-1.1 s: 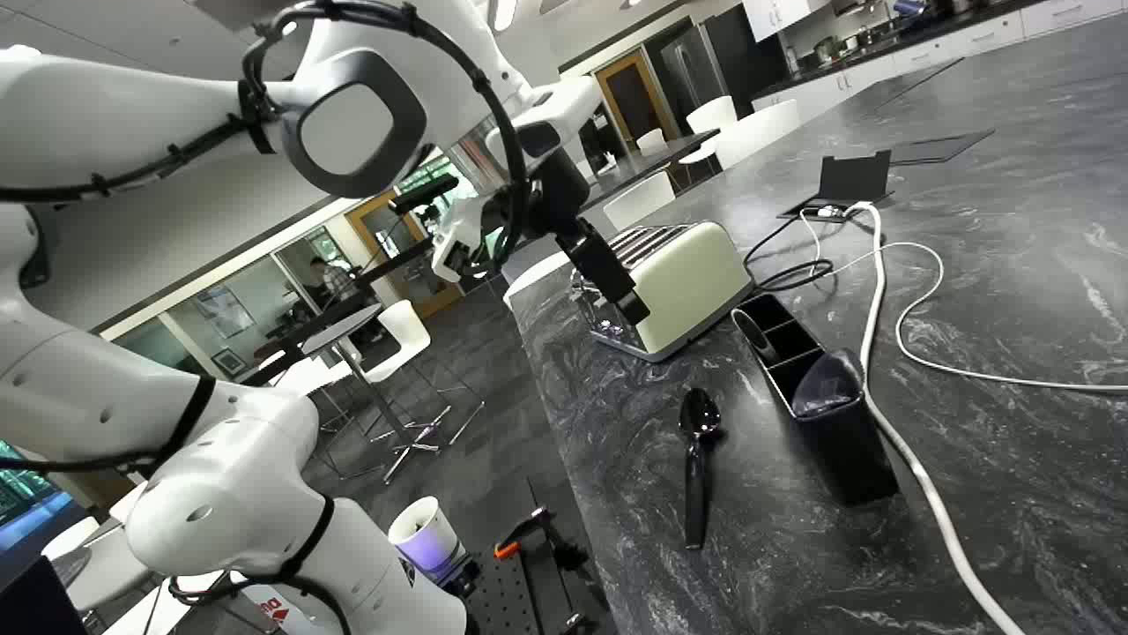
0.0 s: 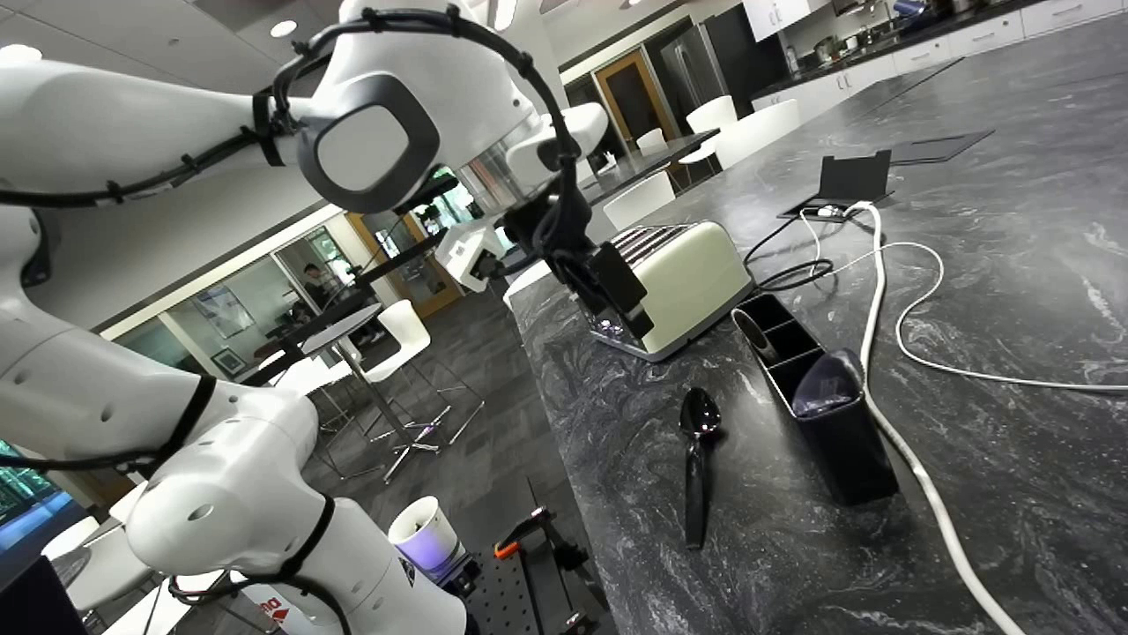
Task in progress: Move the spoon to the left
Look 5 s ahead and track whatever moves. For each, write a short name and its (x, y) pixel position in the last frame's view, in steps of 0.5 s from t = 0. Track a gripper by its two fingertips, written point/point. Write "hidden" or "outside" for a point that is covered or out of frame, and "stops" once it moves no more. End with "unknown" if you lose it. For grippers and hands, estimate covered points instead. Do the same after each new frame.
black plastic spoon: (698, 459) (698, 459) (698, 459) (698, 459) (698, 459) (698, 458) (696, 454) (684, 431) (653, 394) (625, 375) (611, 392)
gripper: (646, 328)/(604, 309) (665, 389)/(605, 382) (704, 432)/(636, 436) (708, 428)/(640, 437) (734, 419)/(669, 437) (729, 443)/(677, 454) (709, 449)/(694, 453) (690, 429)/(679, 433) (650, 389)/(641, 395) (632, 381)/(623, 387) (616, 397)/(607, 402)

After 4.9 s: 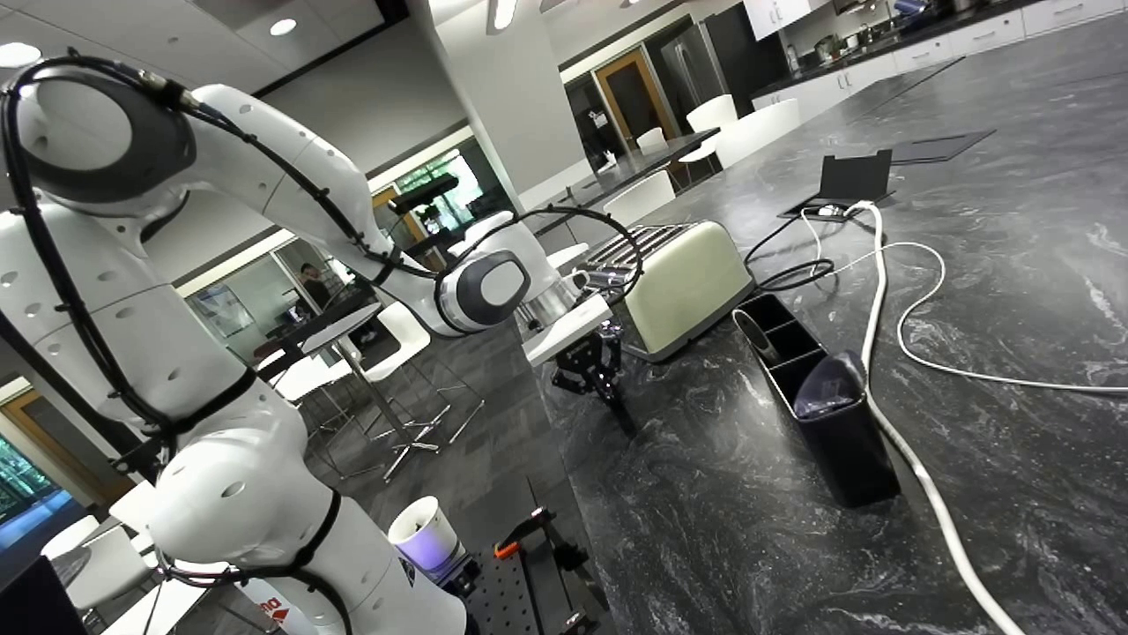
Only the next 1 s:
gripper: (618, 394)/(609, 400) (614, 398)/(595, 410) (611, 366)/(572, 396)

